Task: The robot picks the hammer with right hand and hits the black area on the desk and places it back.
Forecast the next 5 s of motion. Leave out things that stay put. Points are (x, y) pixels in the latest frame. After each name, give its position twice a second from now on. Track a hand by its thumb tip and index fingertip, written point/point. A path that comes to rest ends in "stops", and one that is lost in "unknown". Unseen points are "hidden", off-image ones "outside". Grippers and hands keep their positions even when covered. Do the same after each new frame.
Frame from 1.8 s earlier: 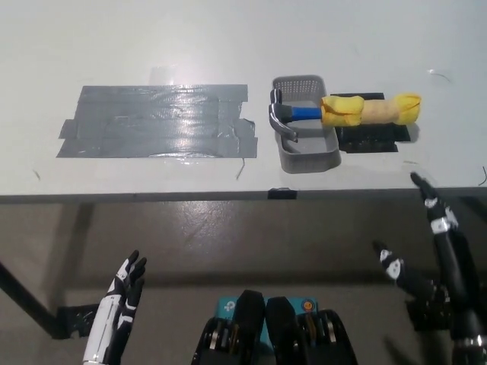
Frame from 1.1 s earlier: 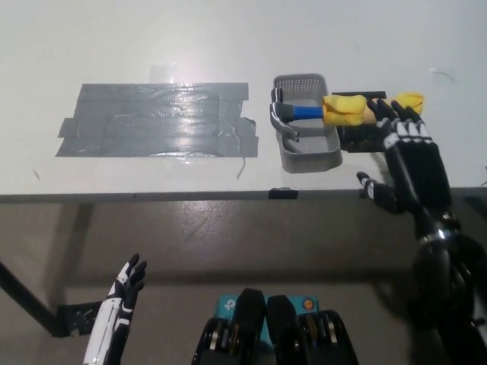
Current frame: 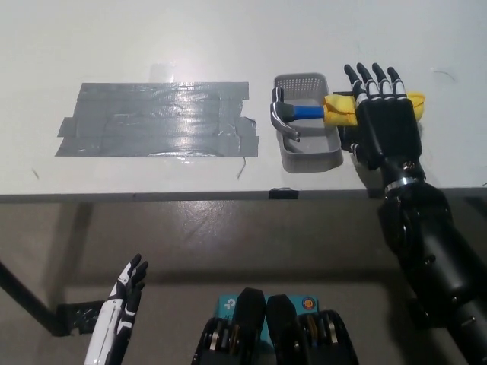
claw hammer with yellow-wrapped handle: (348, 112) (348, 112) (348, 112) (350, 111) (357, 104) (373, 99) (406, 108) (429, 112) (425, 85) (424, 80) (427, 120)
left robot hand: (142, 284)/(139, 255) (145, 286)/(139, 256) (148, 289)/(139, 256) (152, 294)/(141, 257) (150, 297)/(148, 261) (139, 292)/(155, 265) (139, 288)/(161, 267) (139, 285)/(164, 268) (140, 281)/(165, 268) (149, 283)/(158, 251) (148, 285)/(148, 242)
right robot hand: (350, 141)/(347, 66) (345, 131)/(341, 61) (354, 129)/(349, 82) (361, 127)/(353, 95) (364, 125)/(357, 82) (373, 127)/(381, 77) (406, 135)/(416, 94) (431, 142)/(439, 103) (432, 122)/(437, 74) (436, 114)/(437, 66) (442, 151)/(438, 106)

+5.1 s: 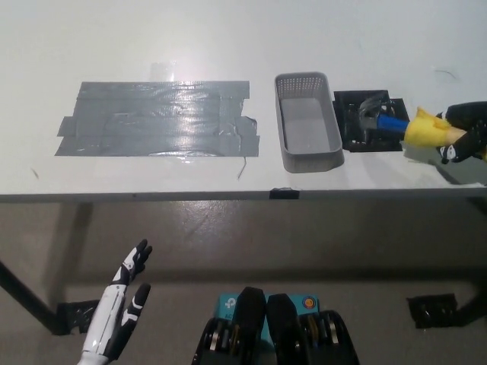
claw hammer with yellow-wrapped handle: (428, 132) (426, 111) hidden (423, 140) (422, 139) (427, 112) (412, 125) (414, 124) (423, 122) stops
left robot hand: (147, 285)/(145, 240) (147, 285)/(145, 241) (147, 285)/(145, 242) (148, 285)/(147, 241) (146, 285)/(144, 241) (144, 285)/(143, 241) (144, 284)/(142, 240) (144, 284)/(142, 241) (144, 284)/(142, 241) (144, 279)/(142, 236) (149, 257)/(146, 215)
right robot hand: (444, 161)/(438, 117) (437, 142)/(438, 97) (453, 31)/(461, 16) (435, 135)/(437, 99) (435, 161)/(428, 123) (422, 143)/(435, 102) (403, 126)/(414, 100) (402, 135)/(416, 84) (423, 125)/(461, 62) (461, 68)/(479, 18) (399, 140)/(437, 49)

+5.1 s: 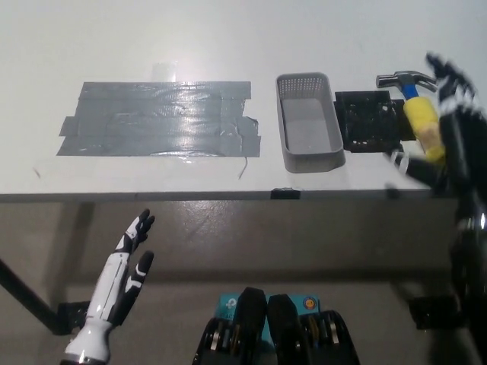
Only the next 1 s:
left robot hand: (150, 252)/(147, 211) (160, 248)/(157, 206) (160, 268)/(156, 226)
right robot hand: (387, 154)/(428, 56) (356, 263)/(399, 179) (349, 287)/(391, 210)

